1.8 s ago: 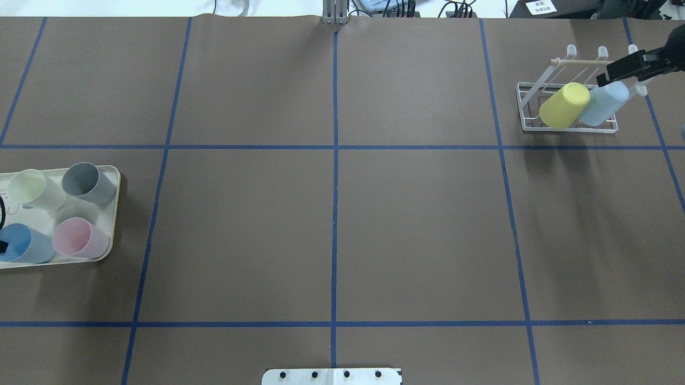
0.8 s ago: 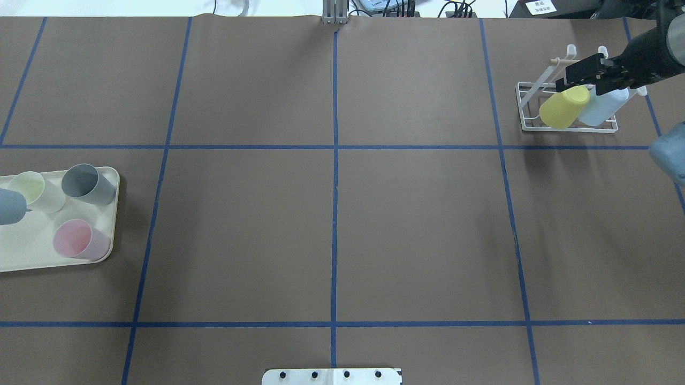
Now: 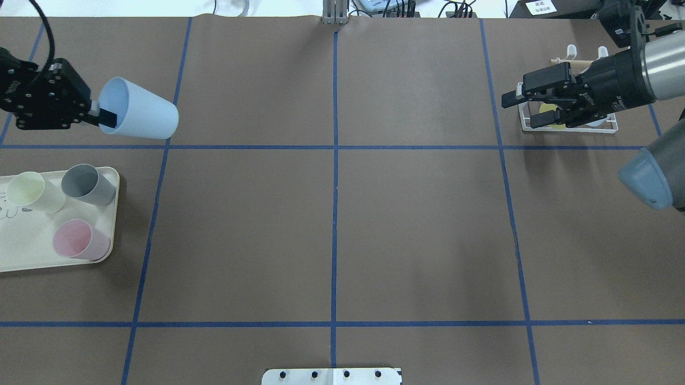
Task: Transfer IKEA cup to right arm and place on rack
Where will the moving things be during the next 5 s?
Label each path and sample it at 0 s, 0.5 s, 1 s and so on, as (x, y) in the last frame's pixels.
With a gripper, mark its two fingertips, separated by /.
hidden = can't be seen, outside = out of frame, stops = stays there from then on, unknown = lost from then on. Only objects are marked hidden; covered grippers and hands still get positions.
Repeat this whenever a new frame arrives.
light blue cup: (138, 110) (270, 113) (311, 116) (327, 116) (331, 115) (339, 119) (347, 124) (348, 130) (347, 131) (350, 128) (363, 118)
robot's left gripper: (115, 124)/(115, 123) (252, 130)/(253, 128) (309, 143)/(310, 141) (316, 139)/(316, 138) (326, 140)/(325, 138) (338, 145)/(338, 144) (337, 153)/(337, 151) (338, 159)/(337, 158) (338, 160)/(338, 158) (335, 159)/(326, 135) (279, 135)/(255, 79)
robot's right gripper: (503, 102)/(529, 120) (489, 98)/(510, 125) (457, 99)/(478, 129) (395, 96)/(415, 135) (370, 96)/(384, 142) (360, 103)/(374, 149) (360, 98)/(373, 147) (357, 94)/(368, 146) (353, 98)/(363, 146) (351, 105)/(359, 143) (362, 101)/(370, 137)

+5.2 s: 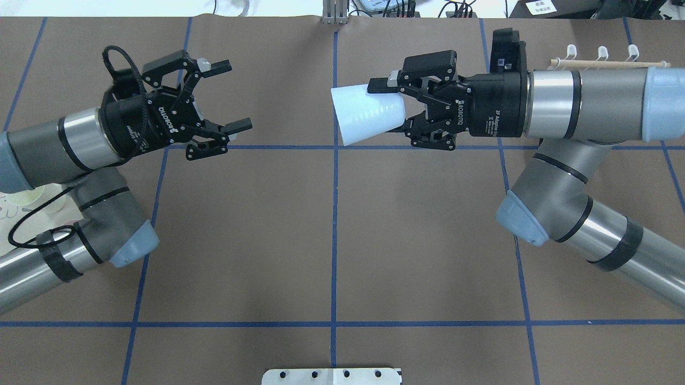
light blue cup: (368, 113) (424, 73) (509, 61) (625, 60) (662, 73) (671, 84) (660, 85) (657, 86) (645, 97) (636, 105) (636, 105)
robot's left gripper: (253, 120)/(233, 67) (185, 102)/(183, 62) (119, 88)/(137, 65) (70, 85)/(99, 78) (43, 94)/(74, 92) (39, 98)/(70, 95) (39, 96)/(70, 94) (39, 96)/(70, 94) (39, 96)/(70, 94) (35, 101)/(66, 98) (6, 117)/(40, 117)
robot's right gripper: (371, 88)/(378, 123) (431, 48)/(437, 81) (510, 42)/(521, 64) (632, 43)/(651, 53) (678, 65)/outside (671, 71)/outside (654, 72)/(681, 74) (651, 75)/(678, 76) (643, 81)/(671, 81) (635, 82)/(674, 83) (620, 82)/(658, 85)

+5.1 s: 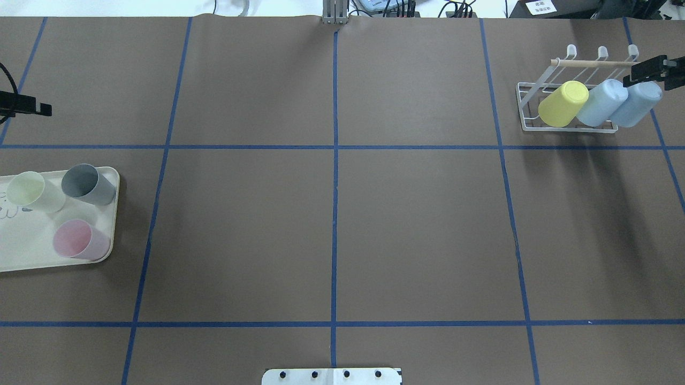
cream white cup: (36, 191) (36, 191) (36, 191) (36, 191) (28, 186) (3, 171) (10, 130) (125, 95) (236, 127) (296, 148) (310, 159)
robot's left gripper: outside/(33, 122) outside outside/(11, 180) outside/(26, 193) (19, 201)/(22, 201) outside outside (104, 106)/(105, 106) (220, 140)/(221, 139) (296, 169)/(296, 168) (300, 177)/(300, 176)
robot's right gripper: (618, 82)/(655, 86) (605, 84)/(642, 89) (602, 85)/(638, 90) (599, 87)/(635, 92) (598, 88)/(634, 93) (585, 82)/(621, 88) (523, 87)/(557, 100) (465, 104)/(491, 125) (436, 114)/(455, 141) (411, 112)/(425, 145) (379, 110)/(388, 149)

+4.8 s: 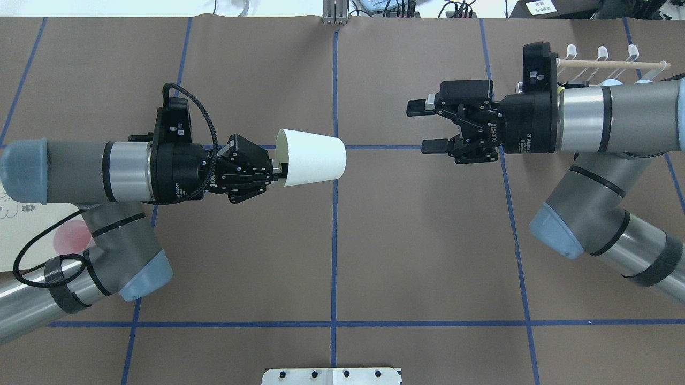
cream white cup: (310, 157) (308, 161) (316, 162) (325, 164) (332, 165) (327, 162) (348, 131) (411, 79) (477, 50) (531, 21) (555, 2)
robot's left gripper: (299, 175)/(299, 174) (310, 182)/(309, 181) (324, 185)/(324, 184) (332, 185)/(331, 183) (335, 184)/(334, 182) (335, 194)/(321, 165) (284, 179)/(261, 137) (200, 113)/(185, 69) (134, 80)/(140, 46) (91, 68)/(112, 49) (53, 49)/(84, 40)
robot's right gripper: (393, 106)/(405, 144) (364, 115)/(371, 156) (355, 121)/(361, 163) (349, 128)/(355, 169) (342, 134)/(349, 168) (341, 135)/(347, 166) (361, 101)/(365, 135) (421, 52)/(427, 82) (483, 24)/(500, 44) (530, 2)/(557, 12) outside

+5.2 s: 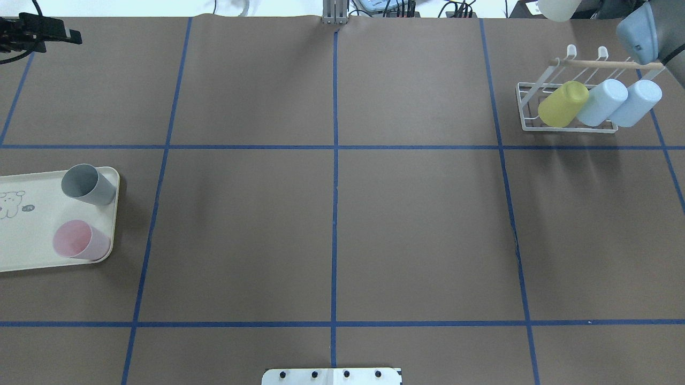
cream white cup: (563, 0) (576, 17) (578, 31) (574, 42) (569, 52) (565, 59) stops
grey cup: (89, 185) (89, 185) (89, 185) (89, 185) (89, 185) (89, 185) (89, 185) (88, 182) (87, 178) (90, 166) (117, 140)
robot's left gripper: (46, 46)/(79, 39) (43, 45)/(76, 38) (41, 50)/(74, 42) (39, 52)/(73, 45) (38, 70)/(72, 62) (38, 97)/(75, 93) (37, 147)/(73, 143) (48, 185)/(83, 183) (67, 191)/(79, 190) (66, 168)/(67, 168) (91, 144)/(92, 144)
robot's right gripper: outside (570, 1)/(598, 4) (570, 16)/(597, 19) (568, 30)/(595, 33) (561, 35)/(596, 38) (558, 31)/(595, 35) (556, 28)/(592, 32) (554, 26)/(590, 31) (553, 25)/(589, 31) (547, 24)/(584, 32) (516, 28)/(551, 43)

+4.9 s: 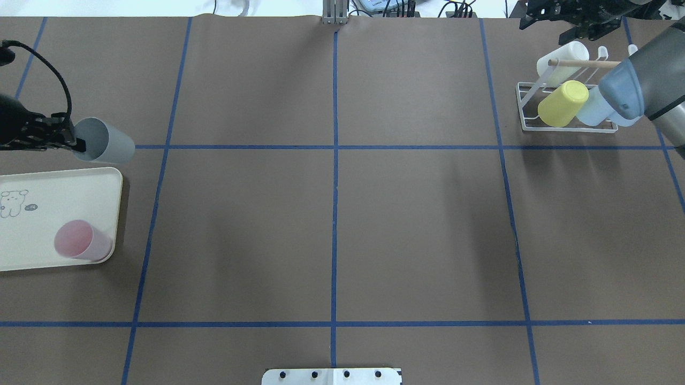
grey cup: (104, 142) (204, 139) (277, 140) (318, 131) (312, 136) (325, 140) (340, 147) (349, 149) (352, 147) (338, 146) (333, 145)
robot's left gripper: (83, 148)/(84, 148) (179, 145)/(180, 144) (294, 161)/(294, 160) (316, 150)/(316, 149) (307, 158)/(307, 157) (323, 164)/(322, 162) (336, 172)/(336, 171) (345, 172)/(345, 171) (347, 170)/(346, 169) (346, 170)/(344, 164) (346, 178)/(330, 145)
robot's right gripper: (523, 26)/(559, 39) (472, 48)/(507, 71) (408, 87)/(444, 116) (379, 93)/(406, 131) (377, 90)/(394, 134) (367, 94)/(383, 140) (359, 96)/(374, 143) (354, 99)/(369, 147) (351, 103)/(367, 149) (349, 108)/(362, 146) (348, 111)/(359, 143)

